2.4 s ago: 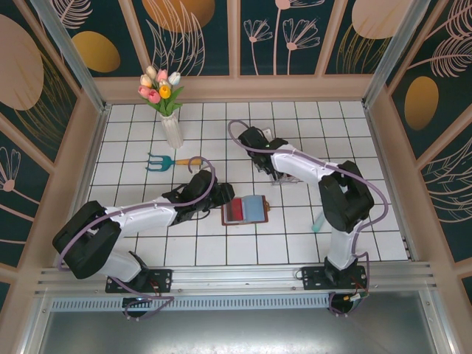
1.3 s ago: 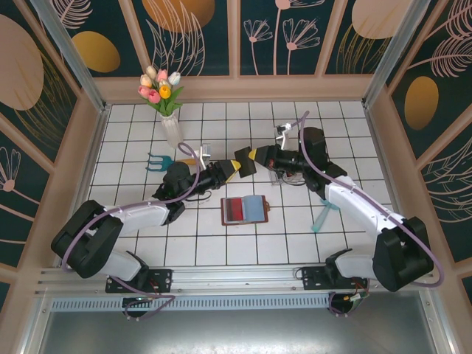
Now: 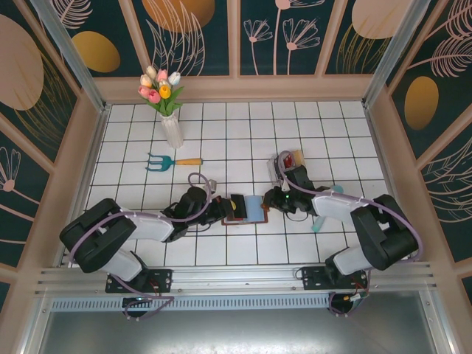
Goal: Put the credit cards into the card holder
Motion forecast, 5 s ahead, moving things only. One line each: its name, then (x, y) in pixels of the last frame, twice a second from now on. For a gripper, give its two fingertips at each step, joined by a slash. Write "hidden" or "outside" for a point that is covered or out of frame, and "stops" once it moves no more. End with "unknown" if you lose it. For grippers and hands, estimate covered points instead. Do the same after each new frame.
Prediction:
plain black credit card: (238, 206) (244, 209) (247, 209) (244, 206) (244, 207) (243, 208) (244, 209) (245, 211) (246, 212) (251, 210) (254, 209)
robot's left gripper: (234, 206)/(234, 206) (240, 210)/(240, 210) (242, 209)/(243, 209) (238, 206)/(238, 205) (236, 206)/(236, 206) (236, 207)/(237, 207) (241, 208)/(242, 208) (242, 210)/(242, 210) (240, 212)/(240, 211) (247, 208)/(247, 208) (248, 209)/(250, 208)

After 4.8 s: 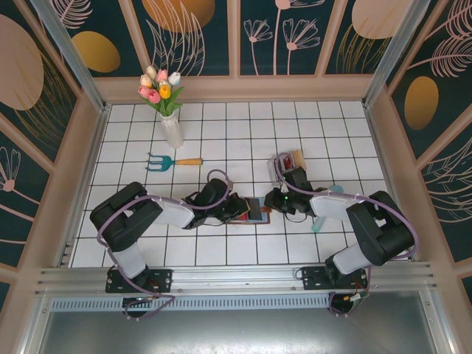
brown leather card holder: (248, 211) (248, 211) (247, 210) (247, 210) (246, 210) (246, 209) (246, 207) (242, 205) (235, 205) stops
plain black credit card: (254, 209) (254, 209) (255, 209) (255, 209) (254, 209) (254, 208) (253, 205) (249, 204) (243, 204) stops
robot's left gripper: (248, 209)/(249, 208) (245, 210)/(248, 208) (248, 210)/(251, 208) (240, 207)/(246, 204) (229, 200)/(236, 197) (226, 203)/(234, 201) (227, 209)/(234, 206) (217, 198)/(225, 195) (211, 196)/(221, 193) (233, 184)/(245, 181) (243, 186)/(255, 183)
robot's right gripper: (266, 202)/(270, 204) (266, 202)/(270, 204) (266, 202)/(270, 204) (267, 201)/(273, 203) (254, 196)/(259, 197) (258, 205)/(263, 206) (281, 207)/(287, 209) (261, 204)/(266, 205) (282, 157)/(292, 159) (299, 158)/(310, 158) (300, 159)/(311, 158)

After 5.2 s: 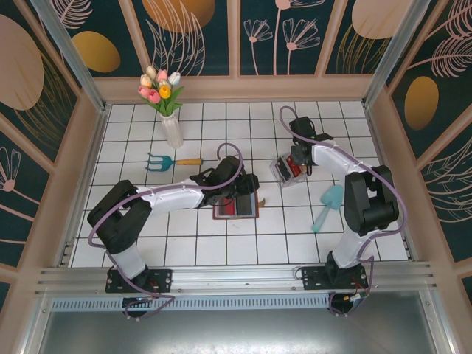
gold credit card: (299, 162) (300, 162) (286, 164) (285, 164) (285, 164) (285, 164) (285, 164) (285, 164) (285, 164) (284, 163) (282, 161)
black credit card with chip: (282, 170) (284, 170) (267, 169) stops
clear plastic card stand: (289, 169) (291, 169) (276, 169) stops
robot's left gripper: (243, 186)/(255, 183) (243, 186)/(255, 183) (243, 186)/(255, 183) (242, 185)/(254, 182) (248, 172)/(260, 168) (253, 175)/(265, 170) stops
robot's right gripper: (302, 158)/(312, 158) (304, 158)/(308, 158) (287, 160)/(292, 160) (283, 158)/(294, 157) (285, 161)/(295, 160) (284, 161)/(296, 160) (283, 161)/(297, 160) (285, 161)/(297, 159) (286, 159)/(298, 158) (288, 158)/(296, 156) (287, 152)/(288, 152)

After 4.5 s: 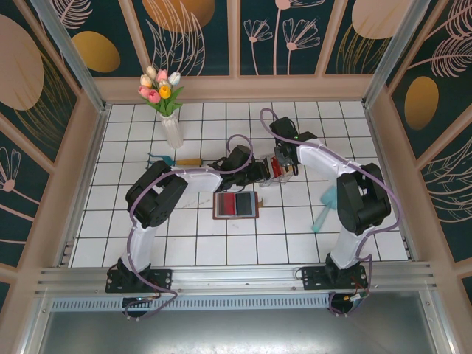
plain black credit card: (243, 204) (243, 204) (243, 204) (243, 204) (243, 204) (243, 203) (237, 203) (228, 204) stops
gold credit card: (284, 163) (282, 161) (279, 158) (269, 176) (259, 194) (253, 201) (245, 200) (240, 200) (246, 200) (242, 202) (241, 203)
robot's left gripper: (253, 176)/(263, 172) (253, 176)/(263, 172) (244, 171)/(255, 167) (215, 197)/(227, 193) (212, 199)/(224, 194) (212, 205)/(223, 200) (214, 204)/(222, 201) (202, 203)/(213, 198) (212, 205)/(223, 201) (214, 205)/(220, 203) (216, 203)/(221, 201)
robot's right gripper: (288, 158)/(295, 156) (287, 152)/(288, 152) (281, 153)/(281, 153) (252, 192)/(252, 192) (258, 198)/(259, 198) (256, 197)/(257, 197) (247, 195)/(247, 195) (240, 195)/(240, 195) (247, 196)/(247, 196) (247, 200)/(247, 200) (245, 201)/(245, 201)

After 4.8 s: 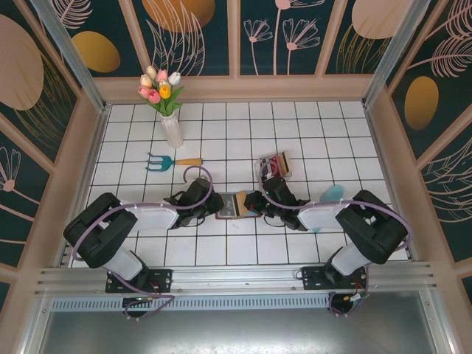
gold credit card: (240, 204) (241, 203) (242, 201) (240, 201) (236, 201) (235, 203) (234, 203) stops
robot's right gripper: (245, 201)/(245, 201) (245, 199)/(246, 199) (247, 198)/(247, 198) (246, 197)/(247, 197) (238, 199)/(239, 199) (237, 200)/(243, 202) (236, 200)/(237, 200) (250, 172)/(257, 174) (244, 176)/(248, 176) (240, 200)/(240, 200) (237, 196)/(238, 196)

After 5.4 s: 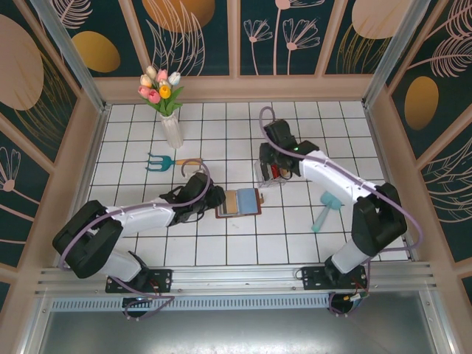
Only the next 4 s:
black credit card with chip: (265, 170) (267, 172) (267, 174) (266, 174) (264, 172) (256, 167) (248, 163) (244, 163) (243, 166)
clear plastic card stand: (273, 169) (273, 169) (273, 170) (273, 170) (274, 170) (278, 169) (282, 169) stops
robot's left gripper: (211, 198)/(221, 194) (229, 189)/(240, 186) (229, 190)/(240, 187) (229, 191)/(239, 187) (229, 191)/(239, 187) (228, 190)/(239, 186) (229, 177)/(236, 171) (237, 167)/(239, 164) (233, 172)/(233, 172)
robot's right gripper: (264, 153)/(273, 153) (264, 166)/(273, 164) (265, 167)/(274, 164) (267, 165)/(274, 162) (270, 162)/(273, 161) (269, 157)/(269, 157) (258, 156)/(259, 156) (249, 160)/(249, 160) (254, 166)/(257, 169)

